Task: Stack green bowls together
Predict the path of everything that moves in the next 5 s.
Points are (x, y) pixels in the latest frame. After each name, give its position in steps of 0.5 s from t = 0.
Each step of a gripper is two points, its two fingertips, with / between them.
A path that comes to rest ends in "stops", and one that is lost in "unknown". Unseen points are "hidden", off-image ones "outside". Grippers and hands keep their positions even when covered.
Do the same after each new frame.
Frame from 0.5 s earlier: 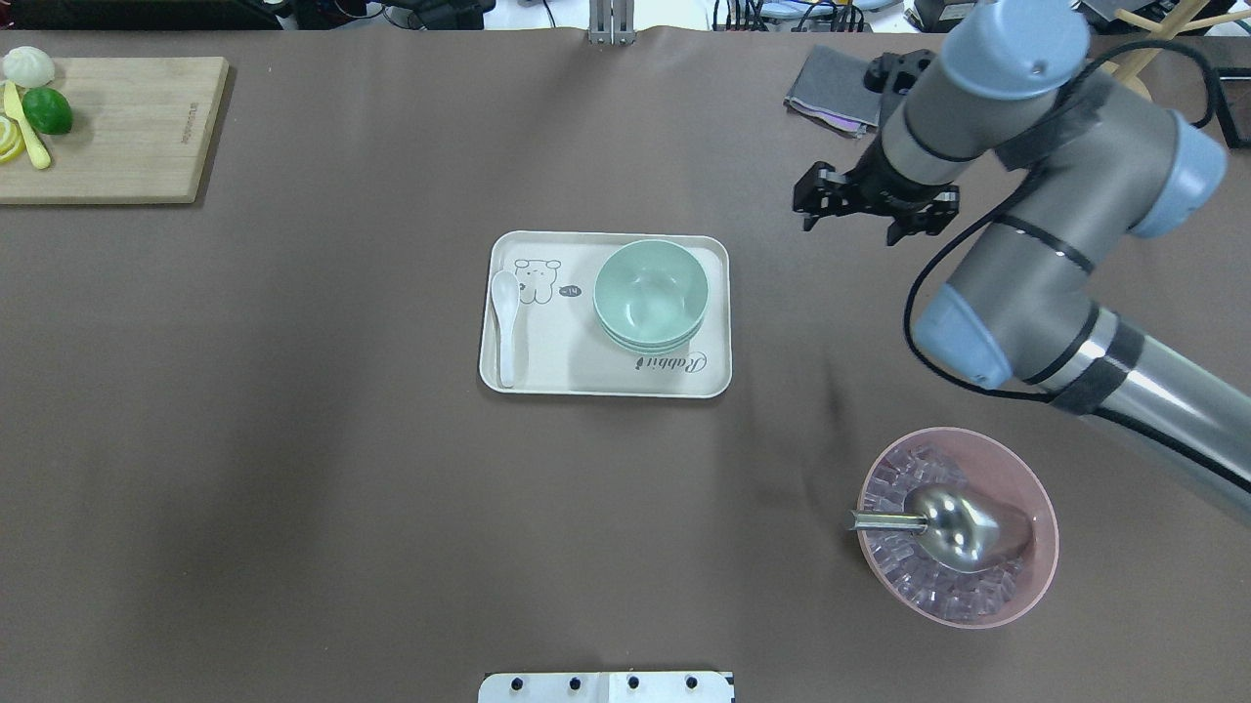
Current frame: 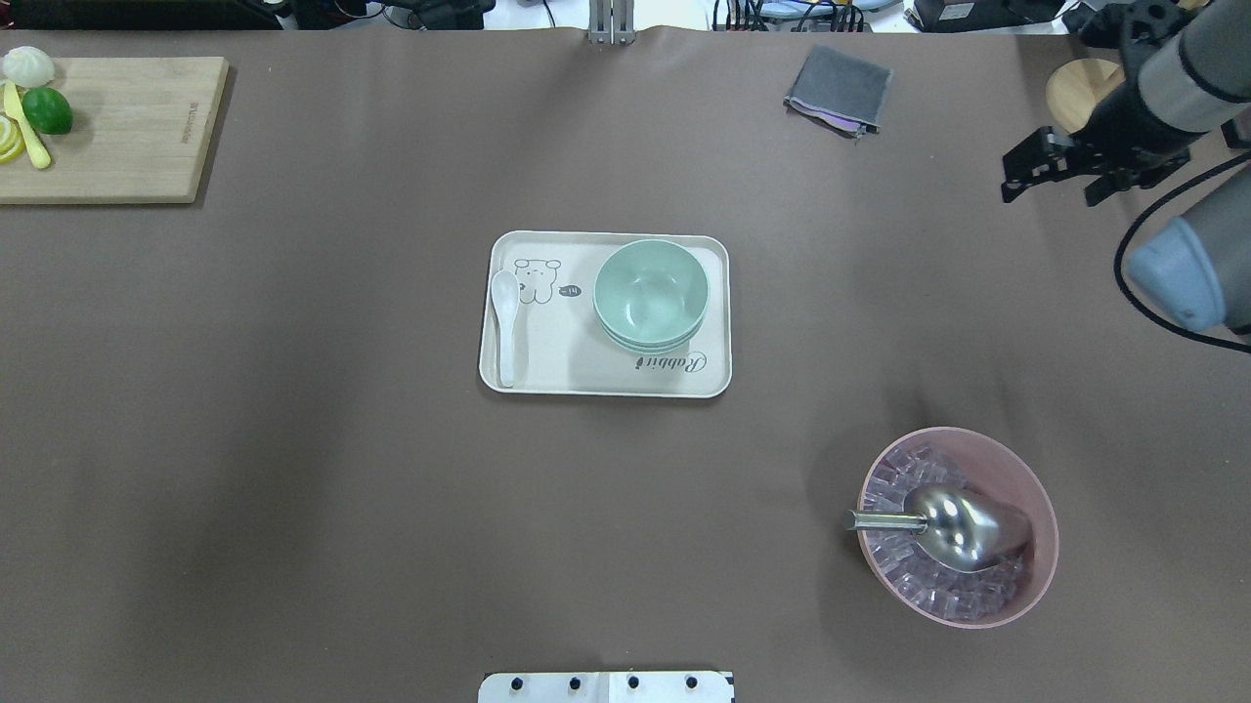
robot's right gripper: (1004, 195)/(1082, 197) (1199, 199)/outside outside outside outside stops

